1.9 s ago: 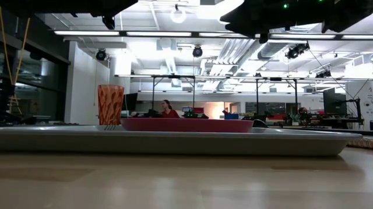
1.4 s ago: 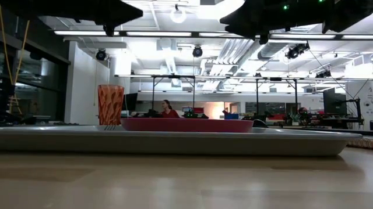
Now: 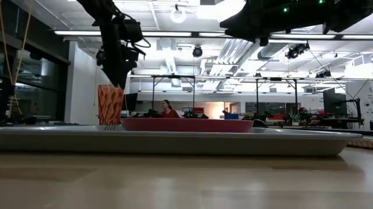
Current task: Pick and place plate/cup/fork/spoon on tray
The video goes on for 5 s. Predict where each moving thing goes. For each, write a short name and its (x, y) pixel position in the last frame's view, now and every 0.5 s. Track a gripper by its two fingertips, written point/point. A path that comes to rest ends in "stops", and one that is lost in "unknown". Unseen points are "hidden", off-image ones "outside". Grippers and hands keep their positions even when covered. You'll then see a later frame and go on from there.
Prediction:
faceted copper cup: (111, 108) (108, 106) (104, 104) (122, 82) (123, 79) (119, 92) (112, 96) (107, 96) (109, 95) (110, 98) (110, 100)
robot's left gripper: (116, 87)/(122, 89) (111, 97)/(116, 99) (108, 100)/(109, 100) (126, 71)/(126, 71) (126, 65)/(126, 65) (120, 83)/(120, 83) (111, 88)/(111, 88) (105, 82)/(105, 82) (106, 84)/(106, 84) (106, 84)/(106, 84) (113, 85)/(110, 84)

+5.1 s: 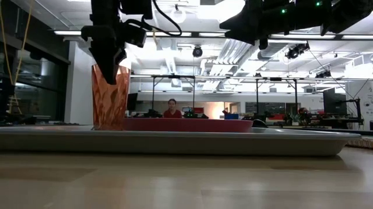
robot's left gripper: (113, 85)/(110, 84) (120, 65)/(117, 63) (138, 26)/(139, 22) (131, 30)/(134, 22) (131, 34)/(133, 26) (131, 34)/(133, 25) (130, 38)/(132, 30) (146, 44)/(150, 38) (173, 94)/(176, 92) (164, 118)/(167, 119) (146, 123)/(146, 123)
robot's right gripper: (219, 27)/(224, 35) (219, 27)/(224, 35) (219, 28)/(223, 36) (210, 62)/(217, 71) (184, 111)/(194, 116) (177, 122)/(188, 127) (193, 98)/(202, 99) (242, 72)/(250, 78) (248, 76)/(255, 84) stops

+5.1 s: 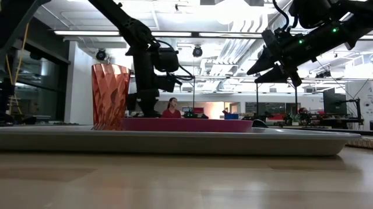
fork with wooden handle: hidden hidden hidden hidden (156, 80) (141, 23) (98, 33) (84, 55) (81, 80) (78, 104) (90, 118)
robot's left gripper: (149, 122)/(150, 123) (146, 127)/(146, 130) (144, 133)/(144, 135) (142, 126)/(141, 127) (154, 86)/(154, 86) (146, 16)/(147, 14) (104, 34)/(105, 29) (90, 56)/(93, 51) (99, 56)/(101, 52) (81, 105)/(86, 101) (92, 120)/(98, 117)
robot's right gripper: (247, 75)/(254, 82) (247, 75)/(254, 82) (247, 75)/(254, 82) (247, 74)/(254, 82) (247, 74)/(254, 82) (247, 74)/(254, 81) (245, 70)/(252, 78) (244, 68)/(250, 76) (220, 47)/(222, 60) (211, 48)/(214, 61) (211, 49)/(214, 62)

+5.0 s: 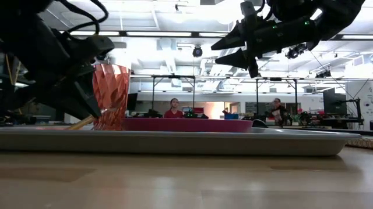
robot's left gripper: (92, 120)/(98, 117) (92, 122)/(98, 119) (91, 120)/(97, 116) (92, 123)/(99, 119) (91, 110)/(95, 108) (82, 120)/(82, 120) (74, 136)/(74, 136) (77, 126)/(77, 126) (111, 48)/(111, 48) (93, 18)/(93, 18) (89, 29)/(89, 29)

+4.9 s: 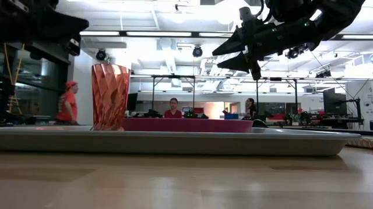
robot's left gripper: (88, 24)/(88, 24) (89, 30)/(89, 30) (91, 33)/(91, 33) (91, 33)/(91, 33) (91, 33)/(91, 33) (91, 33)/(91, 33) (83, 35)/(83, 35) (83, 40)/(83, 40) stops
robot's right gripper: (212, 55)/(216, 67) (212, 53)/(216, 65) (237, 55)/(238, 59) (266, 59)/(266, 60) (277, 60)/(277, 60) (280, 66)/(280, 66) (282, 68)/(282, 68) (287, 50)/(287, 50) (287, 54)/(287, 54) stops

